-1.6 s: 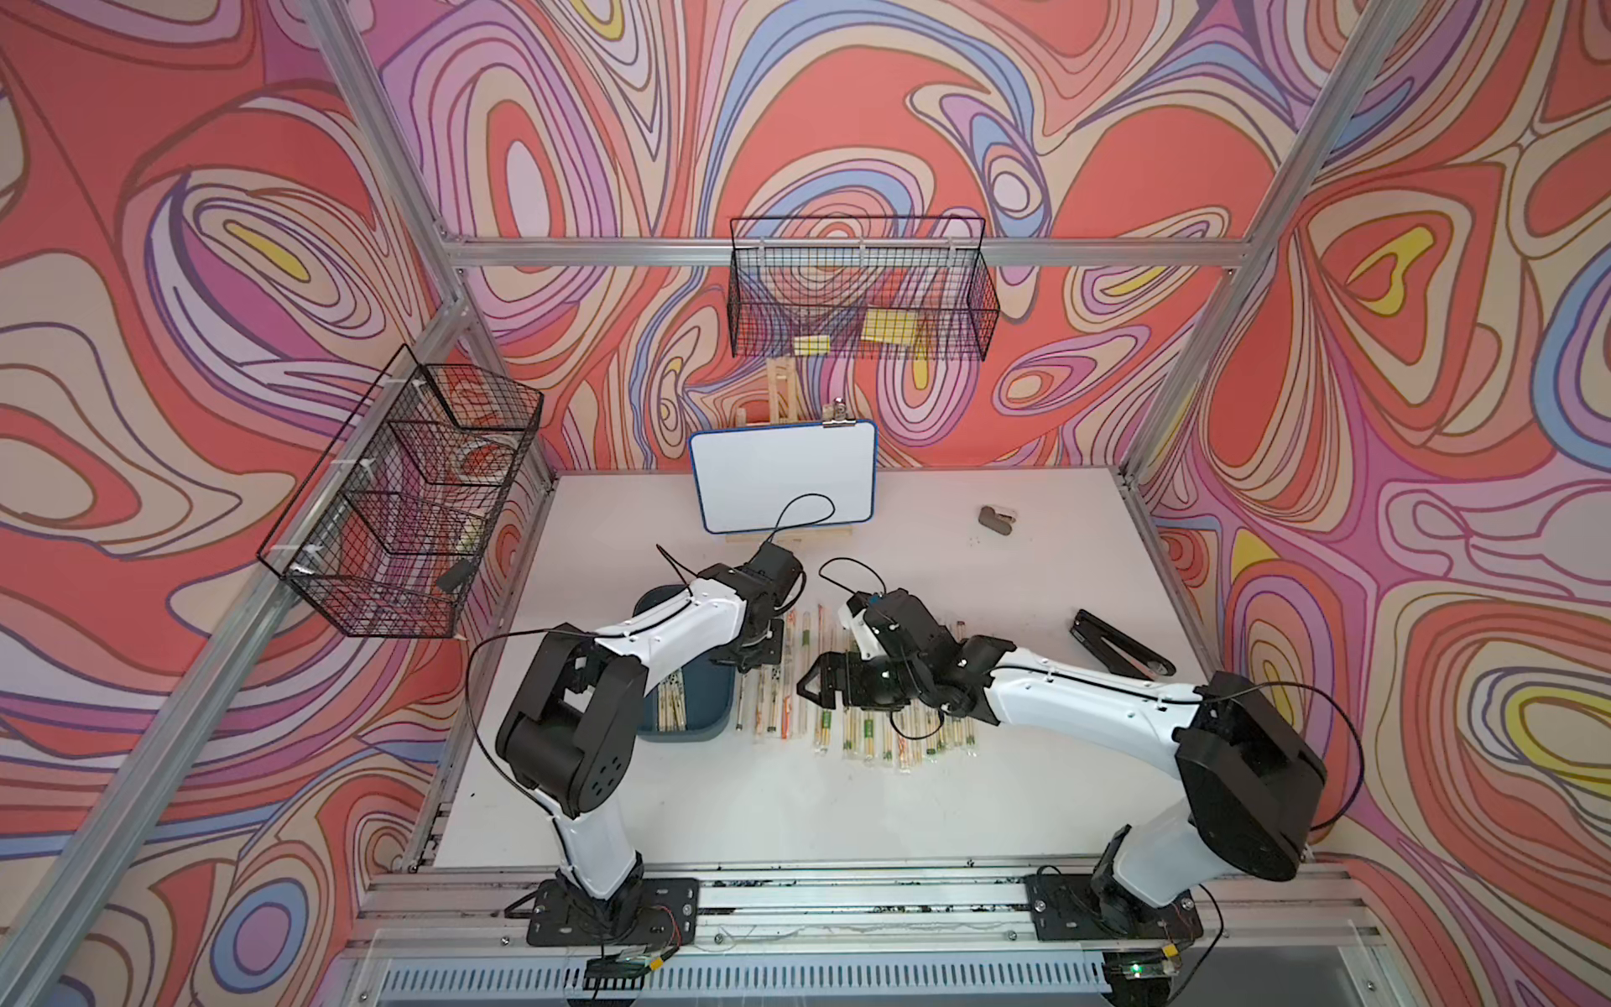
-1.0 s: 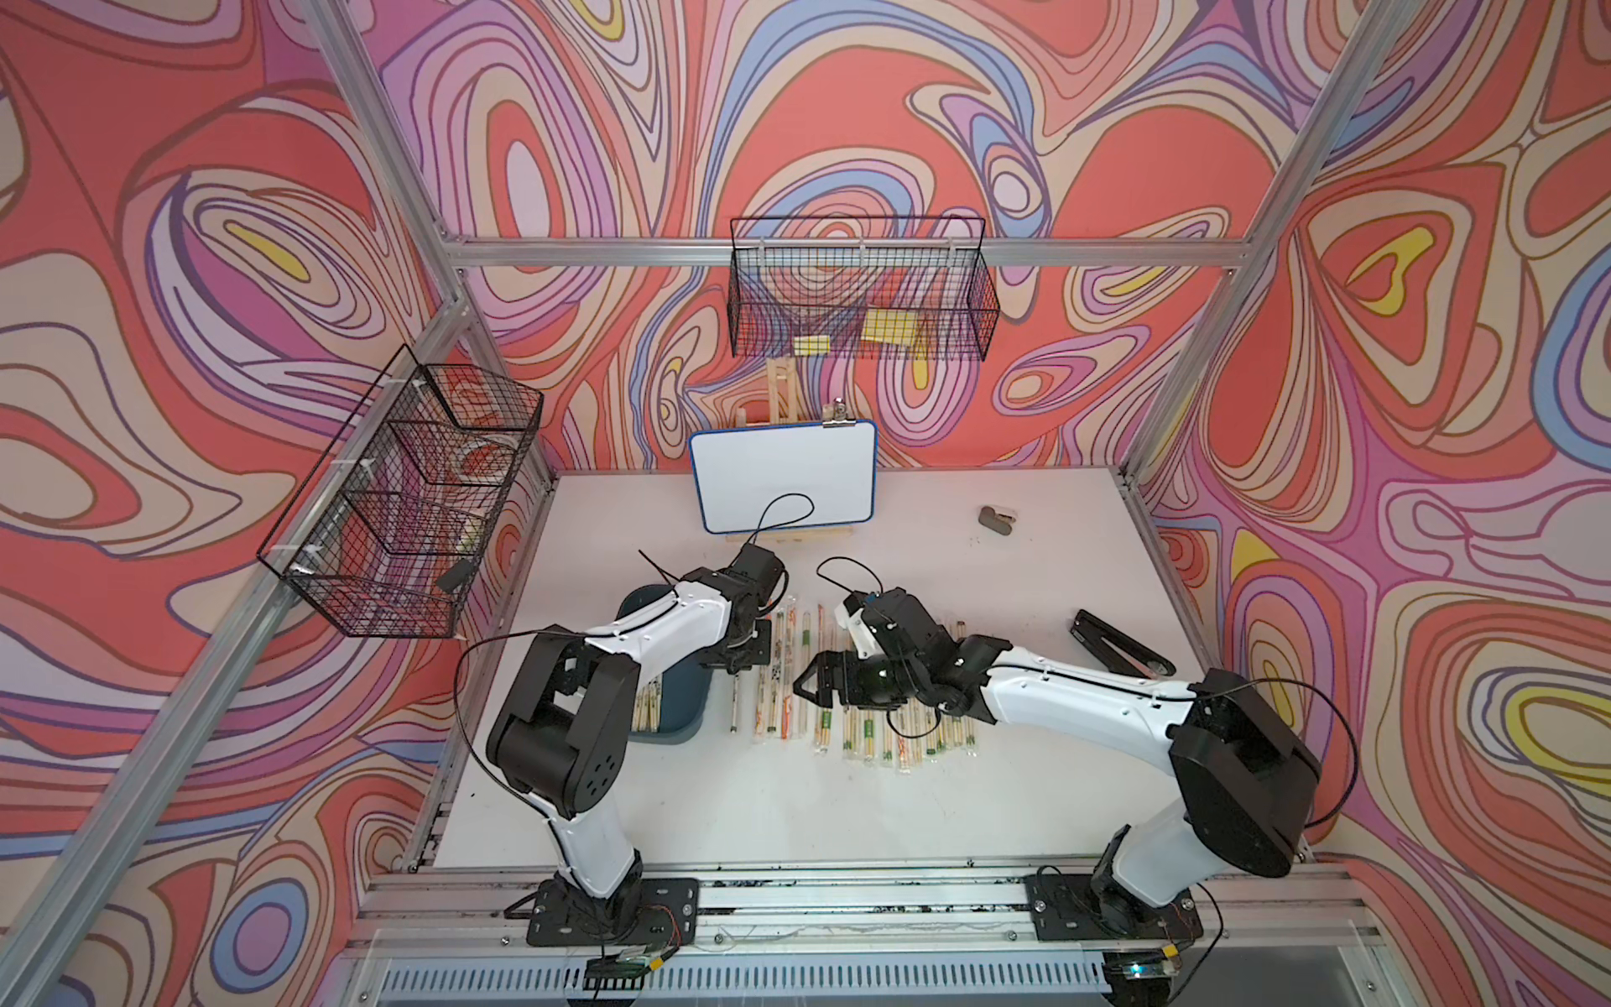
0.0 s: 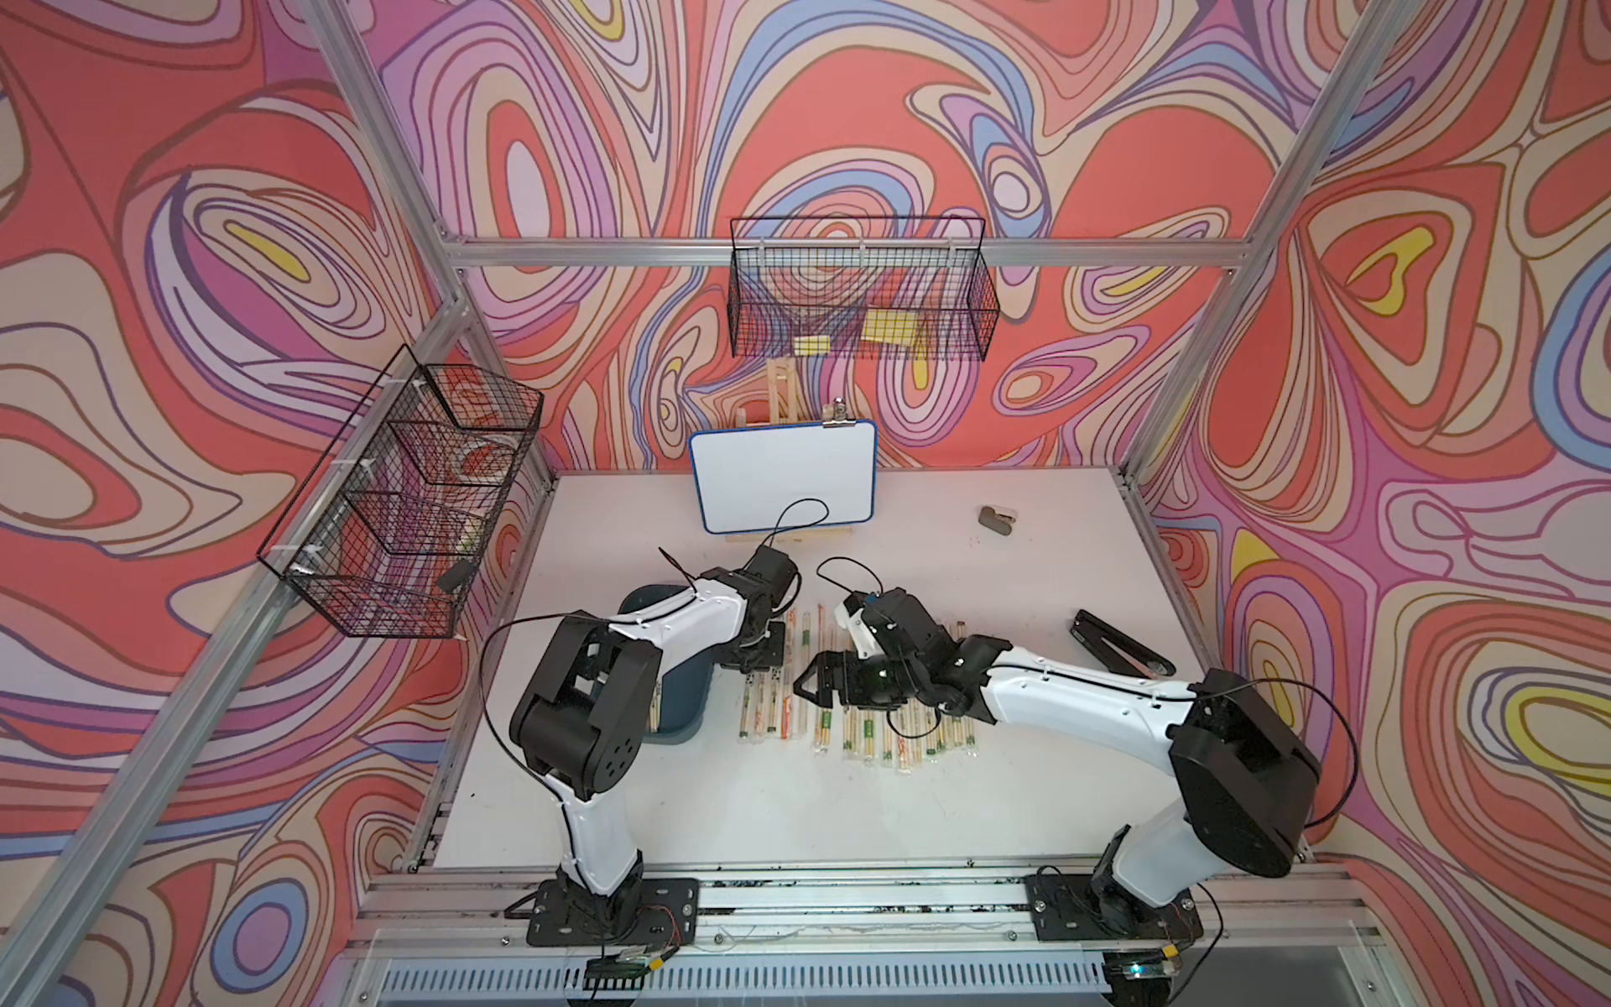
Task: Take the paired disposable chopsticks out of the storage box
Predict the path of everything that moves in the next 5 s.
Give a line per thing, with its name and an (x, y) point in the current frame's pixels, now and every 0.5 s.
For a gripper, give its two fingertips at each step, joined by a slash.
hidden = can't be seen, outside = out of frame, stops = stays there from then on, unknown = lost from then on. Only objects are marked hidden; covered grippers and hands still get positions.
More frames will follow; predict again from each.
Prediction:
left gripper: (740, 675)/(758, 675) (700, 661)/(721, 658) (660, 647)/(684, 641) (638, 656)/(667, 648) (634, 668)/(665, 660) (642, 670)/(662, 664) stops
right gripper: (793, 687)/(818, 707) (787, 681)/(813, 701) (780, 675)/(808, 695) (758, 675)/(787, 695) (742, 676)/(771, 696) stops

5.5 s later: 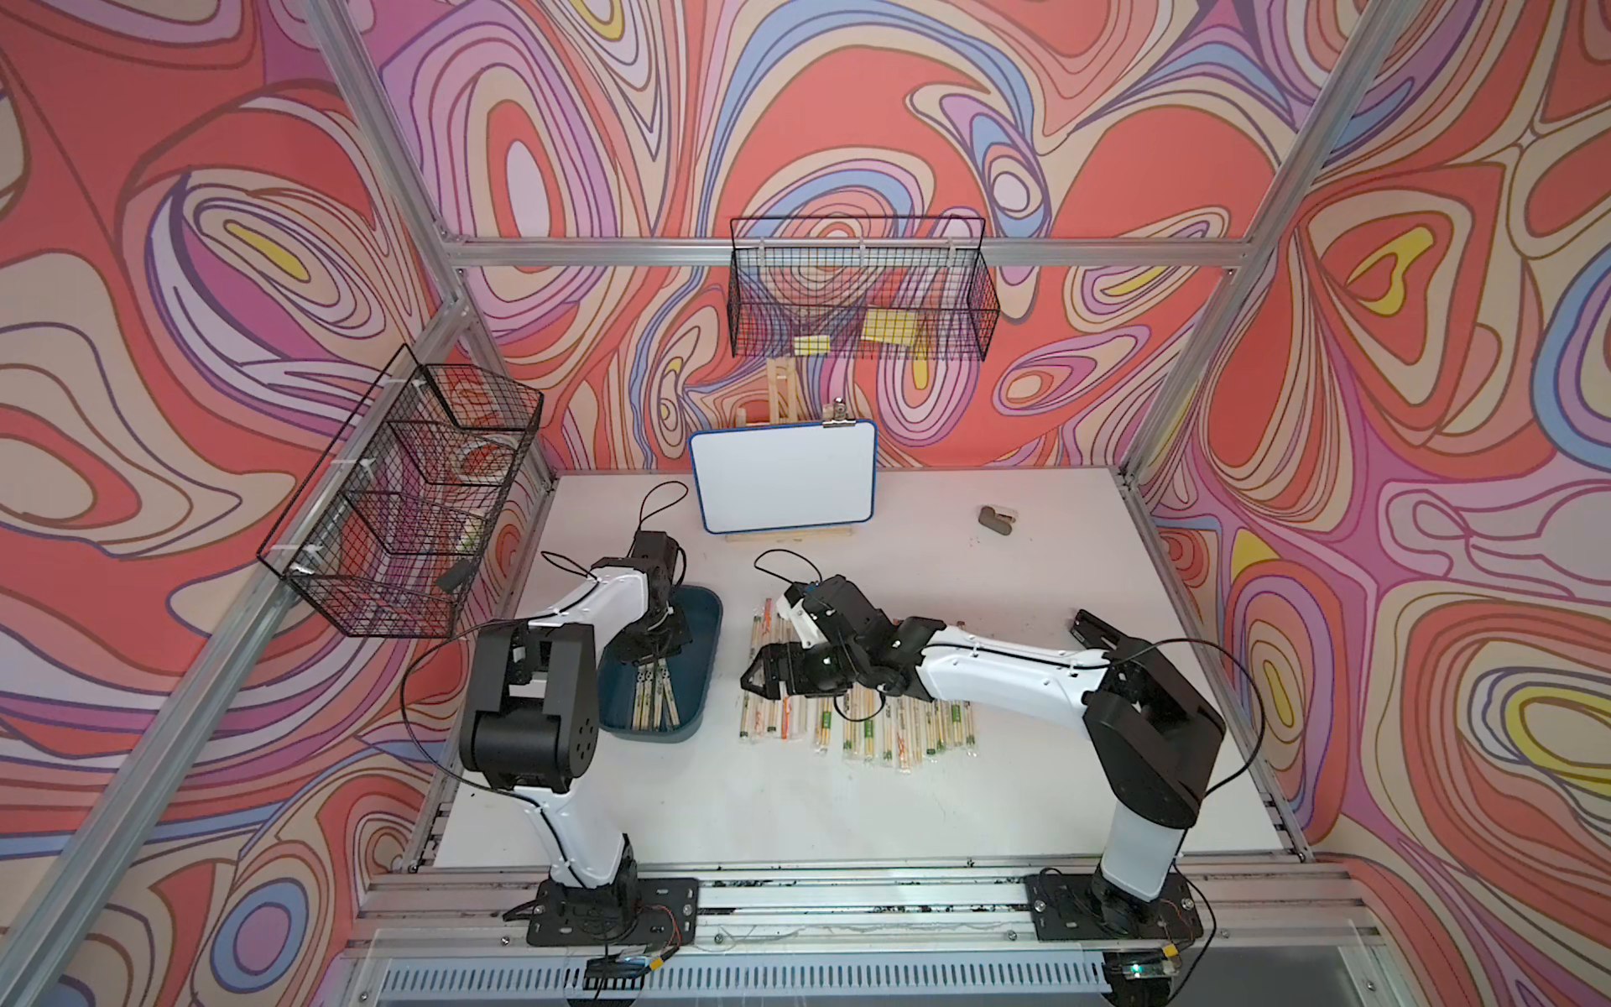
wrapped chopstick pair: (665, 672) (665, 671) (664, 667) (673, 652) (723, 647) (735, 663) stops
left gripper: (649, 662)/(670, 657) (654, 661)/(668, 657) (656, 654)/(666, 652) (664, 630)/(674, 628) (719, 628)/(729, 628) (732, 647)/(744, 647) (735, 655)/(749, 655) (735, 646)/(754, 646) (730, 634)/(753, 634) (662, 637)/(685, 629) (652, 667)/(675, 660)
right gripper: (740, 680)/(768, 697) (740, 680)/(768, 697) (740, 680)/(768, 697) (742, 680)/(770, 698) (756, 686)/(783, 706) (771, 697)/(797, 717) (778, 702)/(803, 723) (778, 702)/(803, 723) (778, 700)/(803, 720) (755, 680)/(783, 700) (735, 682)/(763, 702)

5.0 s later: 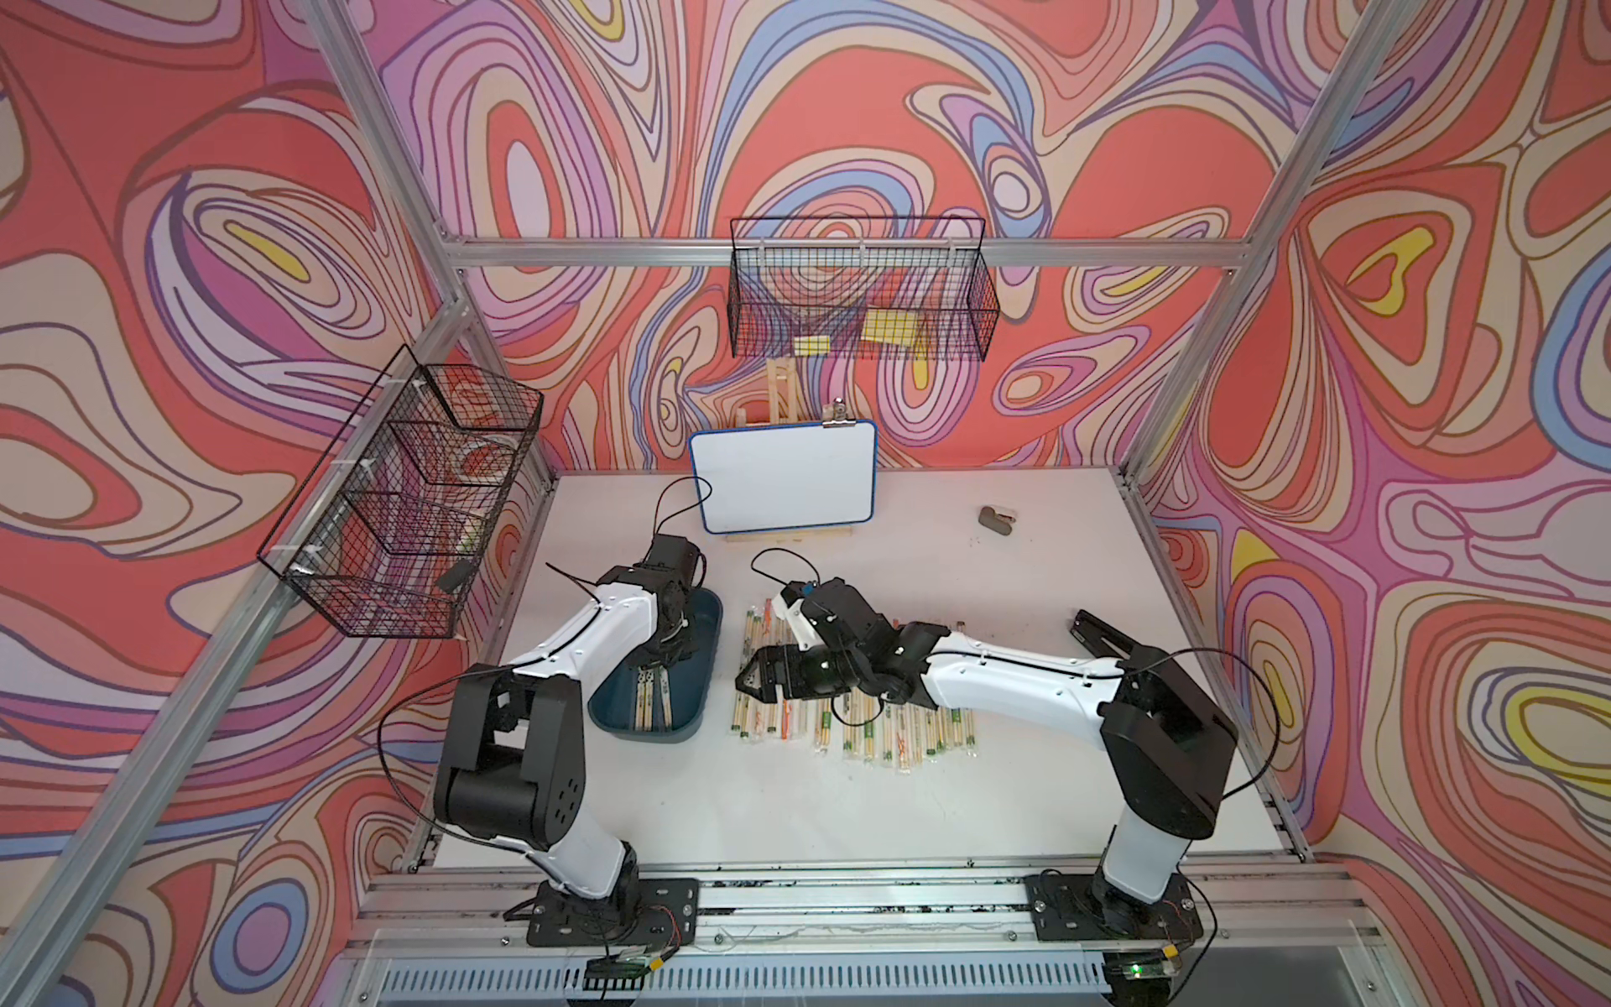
wrapped chopstick pair: (660, 672) (661, 672) (667, 672) (670, 672) (671, 665) (680, 652) (701, 643) (735, 662) (735, 672) stops
left gripper: (652, 667)/(675, 660) (652, 673)/(675, 665) (660, 673)/(675, 669) (665, 672)/(675, 670) (665, 659)/(675, 657) (673, 640)/(683, 638) (694, 630)/(704, 628) (733, 648)/(743, 648) (733, 660)/(743, 660) (731, 664)/(742, 664) (720, 673)/(730, 673)

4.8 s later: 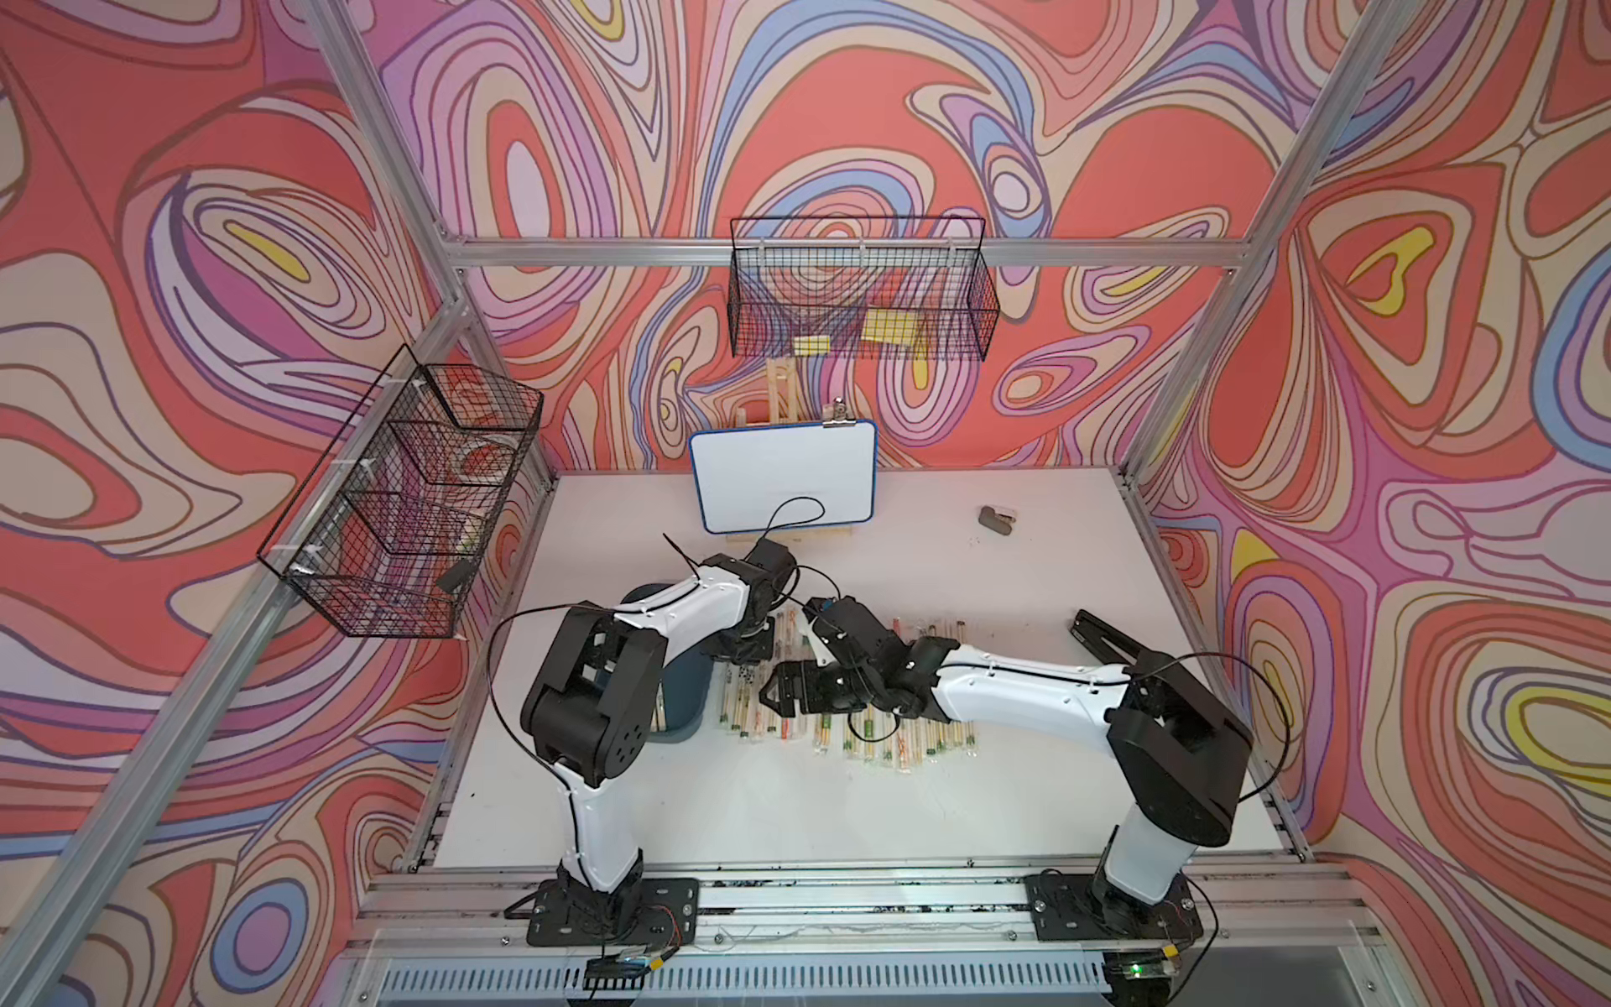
dark teal storage box: (657, 662) (637, 662) (619, 665) stops
wrapped chopstick pair: (654, 672) (634, 675) (619, 675) (617, 675) (617, 675) (617, 675) (617, 675) (618, 675) (622, 674) stops
wrapped chopstick pair: (647, 672) (627, 675) (611, 675) stops
left gripper: (730, 667)/(740, 667) (705, 682)/(715, 682) (697, 673)/(716, 672) (663, 664)/(689, 659) (609, 655)/(634, 644) (599, 669)/(624, 662) (600, 677)/(625, 670) (607, 677)/(627, 670) (616, 673)/(626, 668) (614, 664)/(625, 659) (617, 652)/(627, 647)
right gripper: (758, 697)/(783, 717) (758, 697)/(783, 717) (755, 697)/(783, 717) (746, 690)/(774, 710) (730, 677)/(758, 697) (719, 675)/(747, 695) stops

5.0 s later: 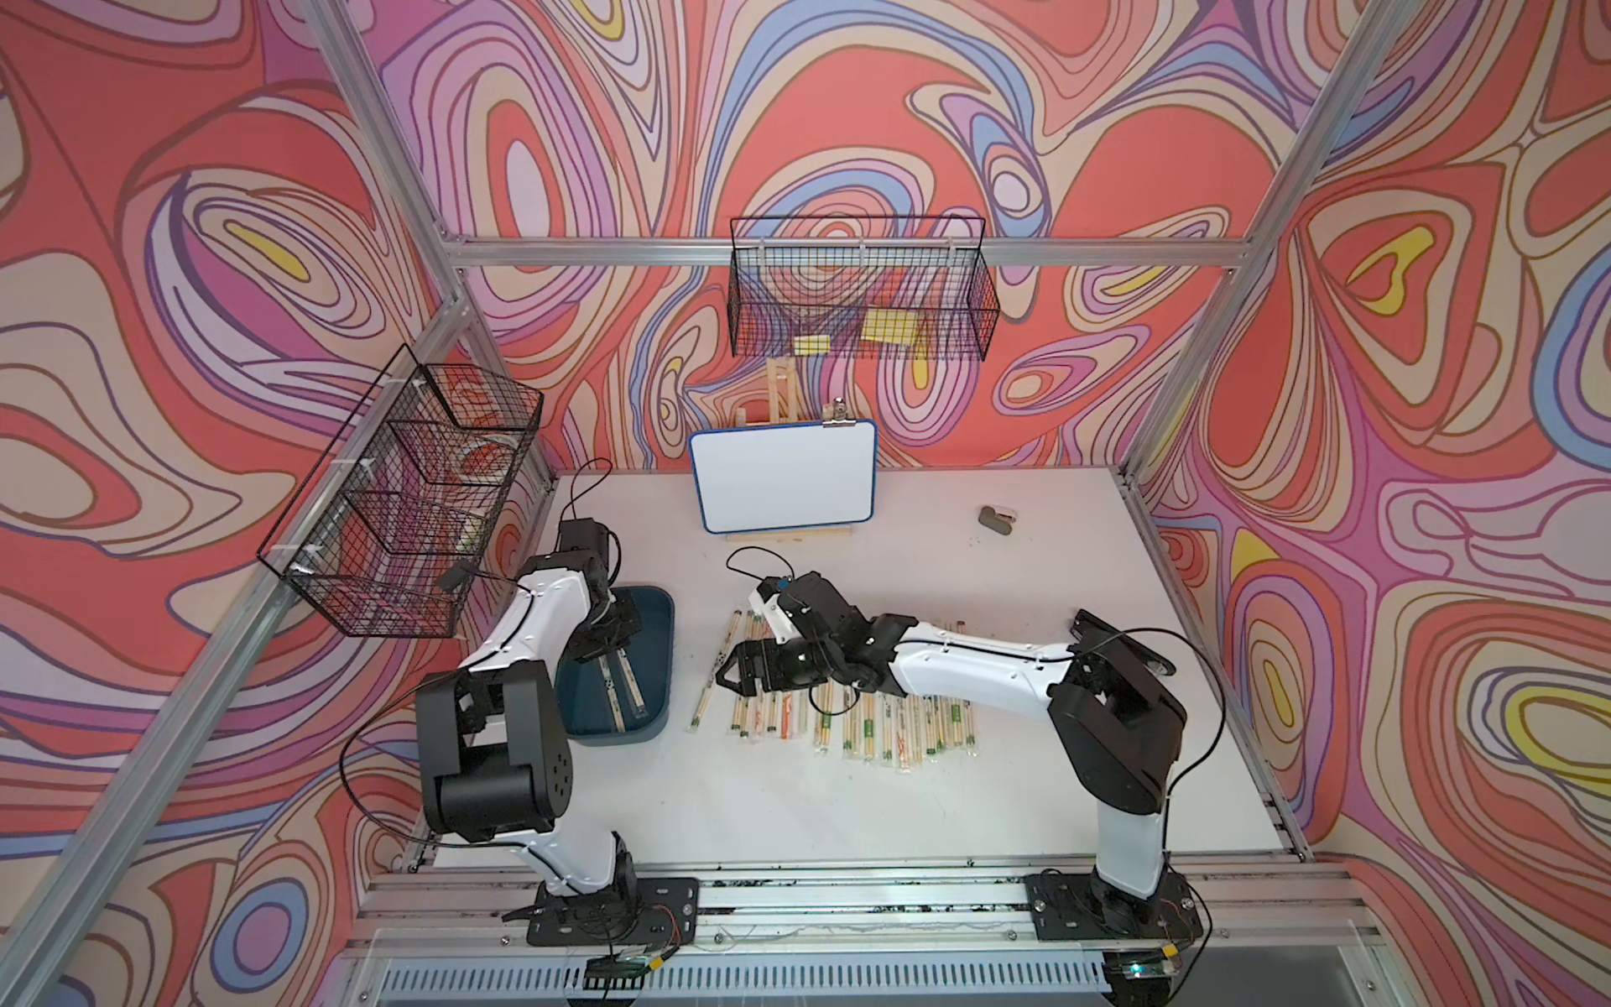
wrapped chopstick pair: (627, 665) (637, 647) (644, 632) (674, 643) (696, 655) (694, 668) stops
left gripper: (617, 652)/(627, 647) (627, 629)/(637, 624) (634, 607)/(644, 604) (666, 622)/(677, 621) (692, 638)/(702, 638) (691, 652)/(702, 652) (694, 660)/(709, 660) (697, 662)/(720, 660) (632, 627)/(654, 619) (592, 662)/(617, 655) (592, 675)/(617, 667)

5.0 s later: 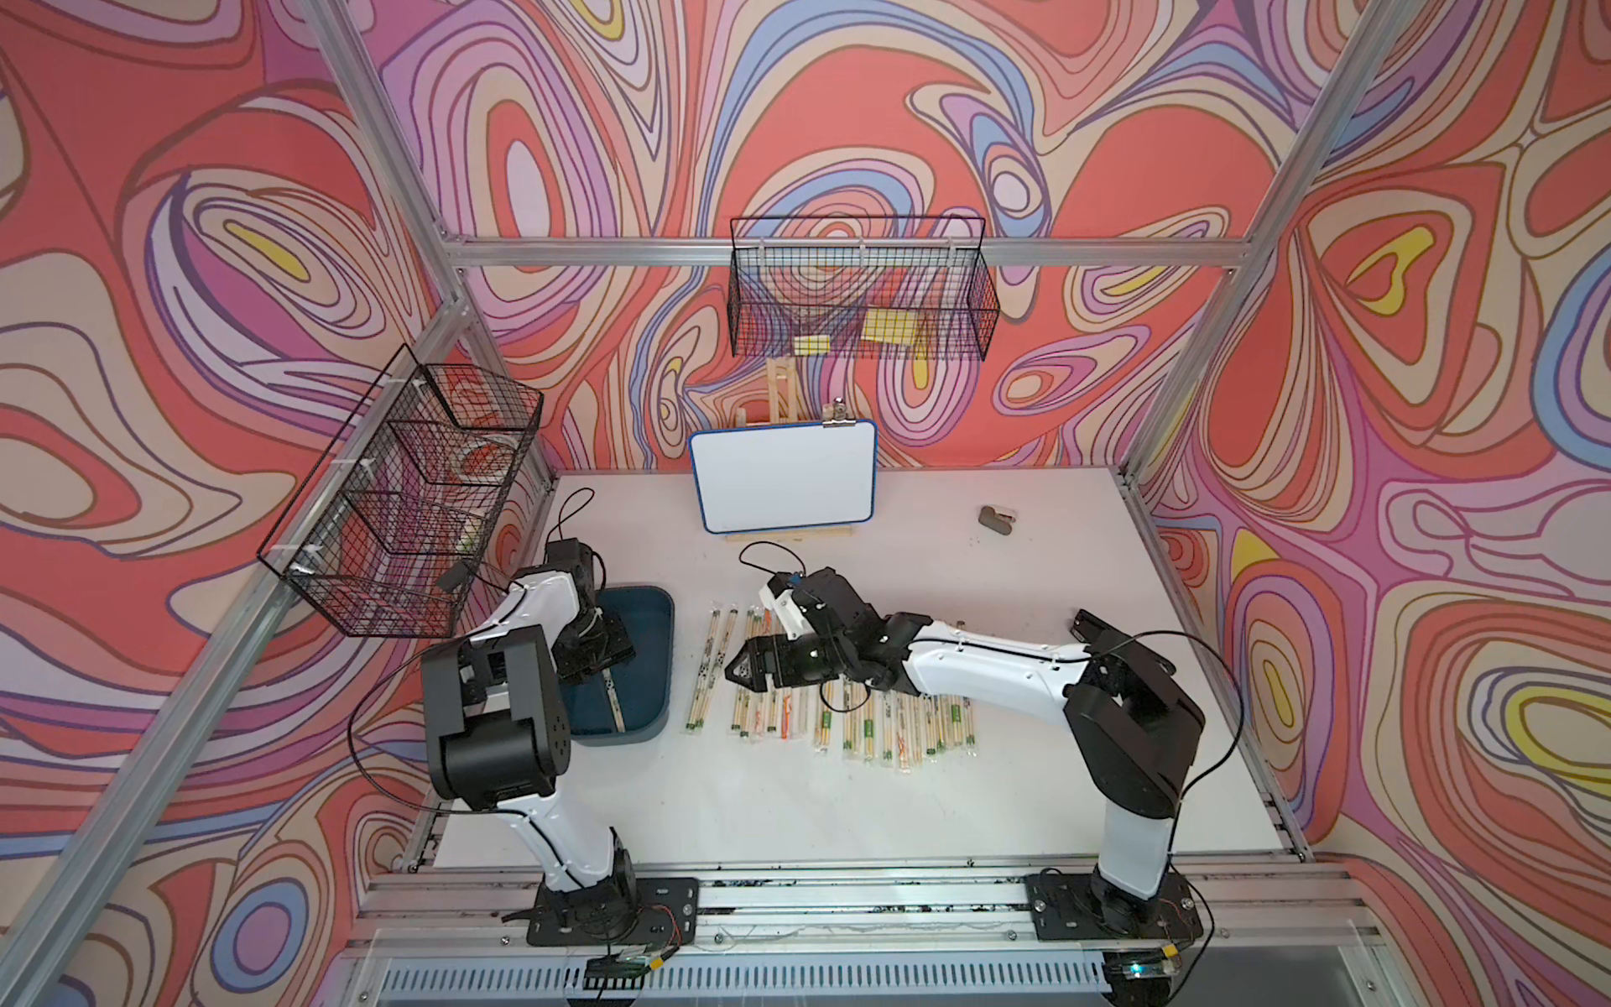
wrapped chopstick pair: (607, 675) (606, 675) (605, 672) (610, 661) (635, 636) (697, 637) (728, 660) stops
left gripper: (592, 675)/(617, 667) (596, 680)/(612, 673) (599, 673)/(609, 668) (602, 653)/(612, 648) (626, 622)/(636, 617) (690, 617)/(700, 615) (723, 644)/(734, 644) (726, 663)/(739, 663) (714, 667)/(735, 667) (672, 668)/(697, 668) (629, 669)/(659, 669)
right gripper: (725, 672)/(753, 692) (725, 672)/(753, 692) (725, 672)/(753, 692) (725, 671)/(753, 691) (732, 664)/(759, 684) (753, 653)/(780, 673) (774, 656)/(799, 676) (779, 652)/(804, 672) (797, 644)/(822, 664) (868, 619)/(891, 638) (939, 594)/(960, 612)

